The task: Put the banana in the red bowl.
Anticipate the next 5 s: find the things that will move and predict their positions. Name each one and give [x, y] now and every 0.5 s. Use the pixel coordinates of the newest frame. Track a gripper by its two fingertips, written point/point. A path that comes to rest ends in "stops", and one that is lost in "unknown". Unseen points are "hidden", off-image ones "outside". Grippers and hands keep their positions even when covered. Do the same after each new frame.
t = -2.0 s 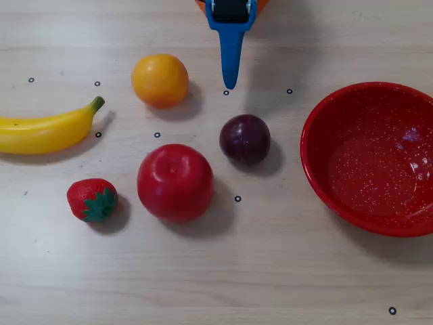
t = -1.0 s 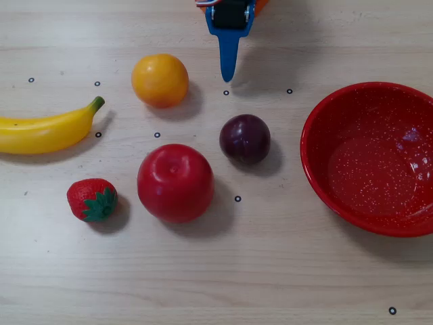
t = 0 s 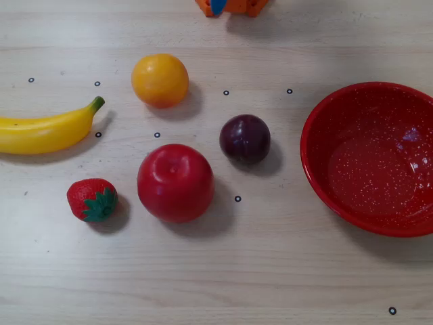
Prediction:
yellow banana: [28, 133] [28, 133] [28, 133] [28, 133] [28, 133] [28, 133] [28, 133] [28, 133] [29, 132] [31, 128] [31, 118]
blue gripper: [217, 10]/[216, 14] [134, 36]/[132, 41] [72, 55]/[64, 66] [34, 73]/[18, 91] [29, 90]/[3, 114] [32, 97]/[0, 135] [24, 110]/[0, 146] [22, 117]/[0, 151] [22, 118]/[0, 157] [22, 117]/[3, 157] [22, 115]/[9, 148]

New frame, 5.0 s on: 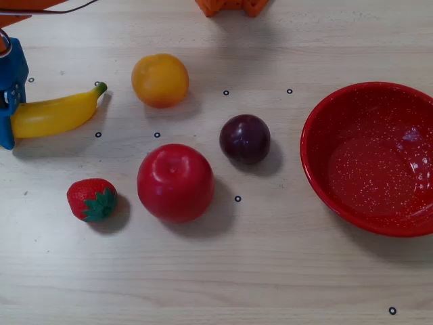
yellow banana: [31, 118] [38, 115] [15, 88] [62, 58] [236, 29] [350, 58] [384, 111] [398, 147] [402, 137] [402, 136] [408, 151]
blue gripper: [22, 115]/[9, 148] [30, 112]/[21, 146] [7, 76]/[0, 118] [69, 58]/[58, 97] [254, 27]/[260, 67] [350, 46]/[387, 84] [373, 96]/[420, 130] [370, 129]/[426, 156] [357, 115]/[387, 126] [313, 82]/[319, 85] [262, 60]/[263, 62]

